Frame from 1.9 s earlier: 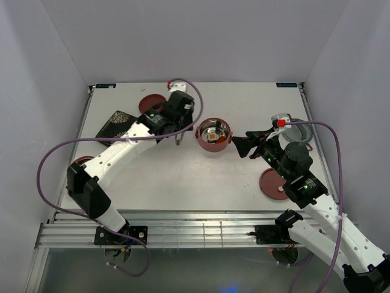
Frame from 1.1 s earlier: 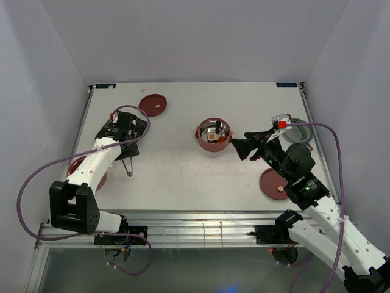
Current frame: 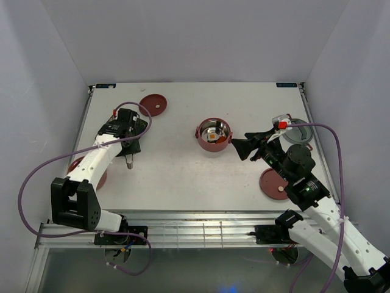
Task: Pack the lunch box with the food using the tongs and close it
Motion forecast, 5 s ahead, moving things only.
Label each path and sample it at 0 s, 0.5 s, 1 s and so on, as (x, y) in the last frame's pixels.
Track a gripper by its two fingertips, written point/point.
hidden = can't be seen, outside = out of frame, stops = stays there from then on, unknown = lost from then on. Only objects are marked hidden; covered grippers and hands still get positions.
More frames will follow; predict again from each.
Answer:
metal tongs: (129, 148) (126, 150) (126, 148) (126, 148) (126, 147) (125, 144) (142, 140) (189, 138) (205, 137) (208, 137) (198, 138)
robot's left gripper: (123, 154)/(134, 152) (119, 155)/(130, 152) (121, 154)/(131, 152) (122, 154)/(131, 151) (123, 153)/(130, 151) (121, 149)/(128, 148) (144, 134)/(150, 133) (192, 134)/(198, 135) (203, 139)/(209, 140) (202, 138)/(211, 140) (201, 133)/(211, 135)

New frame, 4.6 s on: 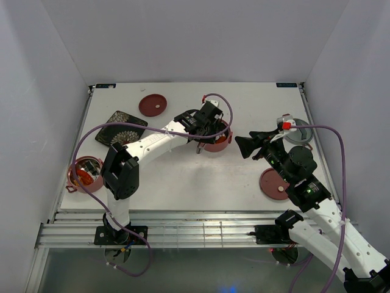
metal tongs: (208, 137) (196, 138) (184, 139) (173, 139) (174, 149) stops
robot's left gripper: (202, 138)/(211, 140) (201, 132)/(211, 133) (174, 131)/(183, 130) (169, 140)/(179, 139) (168, 151)/(180, 149) (168, 153)/(182, 151) (168, 145)/(186, 143) (173, 146)/(190, 145) (177, 157)/(196, 160) (174, 156)/(192, 159) (170, 156)/(189, 159)
robot's right gripper: (236, 136)/(249, 132) (236, 136)/(249, 132) (236, 136)/(249, 132) (236, 136)/(249, 132) (235, 137)/(248, 132) (233, 137)/(246, 133) (229, 135)/(240, 132) (249, 121)/(259, 122) (264, 144)/(272, 148) (258, 164)/(266, 167) (259, 166)/(268, 169)

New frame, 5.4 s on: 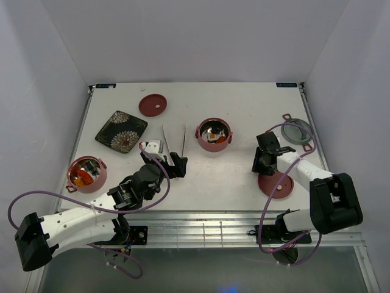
round dark red lid: (275, 183) (268, 174) (256, 152) (222, 114) (217, 120) (216, 127) (214, 131) stops
robot's left gripper: (167, 156)/(186, 157) (165, 155)/(185, 156) (159, 155)/(178, 155) (150, 154)/(169, 152) stops
robot's right gripper: (255, 171)/(262, 173) (252, 172)/(253, 172) (244, 153)/(245, 153) (210, 113)/(211, 113) (200, 132)/(200, 131) (200, 137)/(204, 135) (208, 124)/(212, 122) (210, 131)/(215, 129) (210, 130)/(215, 129) (213, 129)/(217, 127) (214, 128)/(219, 127)

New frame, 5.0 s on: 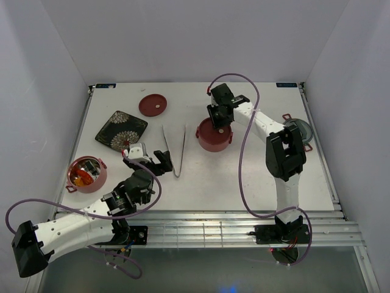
robot's left gripper: (148, 154)/(167, 151) (144, 128)/(162, 121) (101, 143)/(118, 131) (93, 164)/(107, 153) (91, 138)/(106, 128) (114, 121)/(127, 114) (152, 105)/(166, 107) (155, 111)/(166, 113) (155, 110)/(165, 113) (159, 110)/(161, 111) (158, 111)/(158, 111)
robot's right gripper: (214, 128)/(219, 127) (211, 146)/(216, 144) (207, 152)/(212, 150) (207, 150)/(211, 148) (207, 150)/(211, 148) (207, 151)/(211, 148) (208, 148)/(213, 145) (211, 144)/(216, 142) stops

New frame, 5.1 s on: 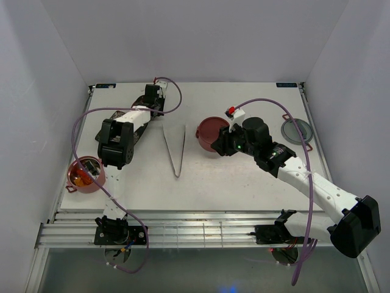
round dark red lid: hidden (145, 94) (110, 116) (92, 162) (86, 168) (83, 170) stops
robot's left gripper: (158, 110)/(158, 110) (161, 97)/(161, 97) (129, 112)/(129, 112) (106, 154)/(106, 154) (97, 156)/(97, 156) (97, 160)/(97, 160) (95, 163)/(99, 161) (90, 161)/(99, 156) (86, 161)/(87, 161) (88, 168)/(88, 168) (82, 161)/(82, 161)

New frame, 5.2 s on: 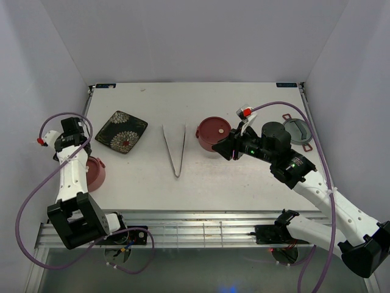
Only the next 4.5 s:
round dark red lid: (82, 170) (82, 170) (82, 167) (83, 165) (83, 164) (83, 163) (86, 163) (88, 166) (83, 163) (83, 163)
robot's left gripper: (76, 168)/(81, 160) (77, 186)/(81, 176) (77, 185)/(80, 176) (78, 180)/(82, 171) (75, 176)/(78, 166) (77, 170)/(82, 162) (82, 170)/(86, 164) (82, 173)/(86, 168) (77, 170)/(80, 165) (74, 169)/(78, 163)
robot's right gripper: (212, 146)/(217, 142) (212, 146)/(217, 142) (212, 146)/(217, 142) (212, 146)/(217, 142) (210, 147)/(215, 143) (207, 124)/(215, 120) (234, 109)/(242, 108) (238, 111)/(246, 109) (240, 110)/(248, 108) (241, 110)/(250, 108)

